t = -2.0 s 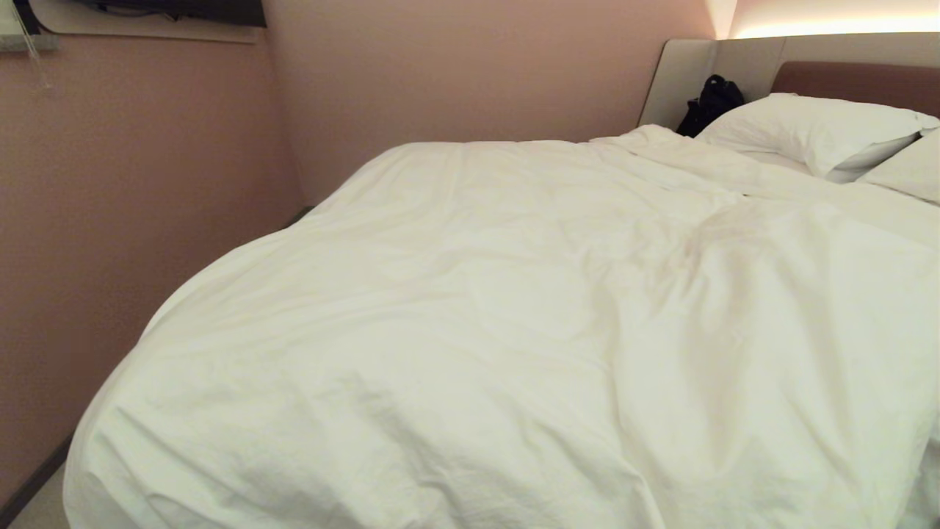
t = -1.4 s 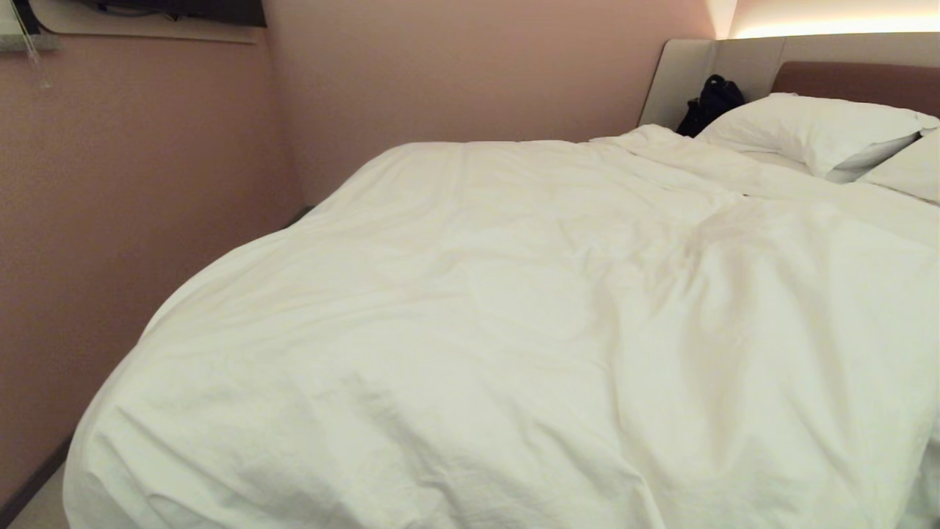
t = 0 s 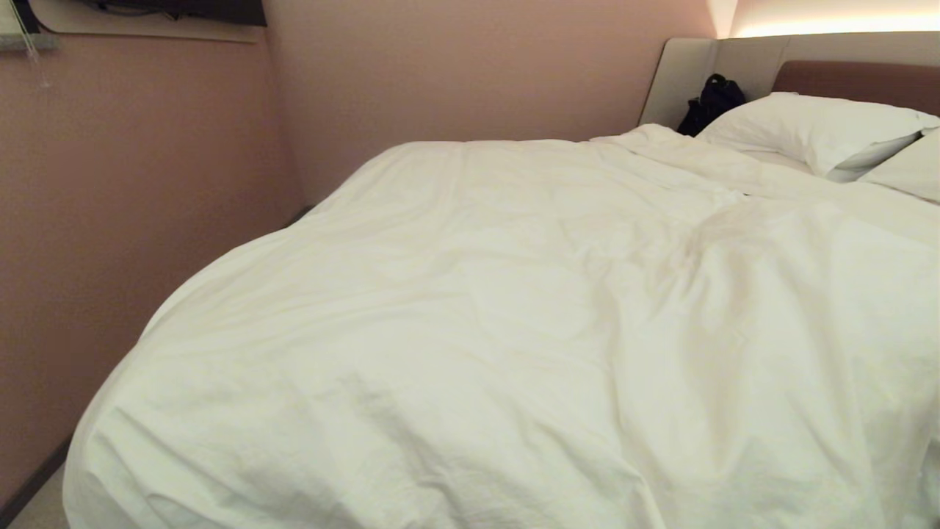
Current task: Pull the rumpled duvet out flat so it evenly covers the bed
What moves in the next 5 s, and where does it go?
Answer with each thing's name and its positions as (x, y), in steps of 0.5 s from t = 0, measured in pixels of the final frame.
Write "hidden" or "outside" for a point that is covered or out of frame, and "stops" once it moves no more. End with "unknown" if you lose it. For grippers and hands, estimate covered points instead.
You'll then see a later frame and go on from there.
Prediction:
robot's right gripper: outside outside outside outside (922, 455) outside outside outside outside outside outside

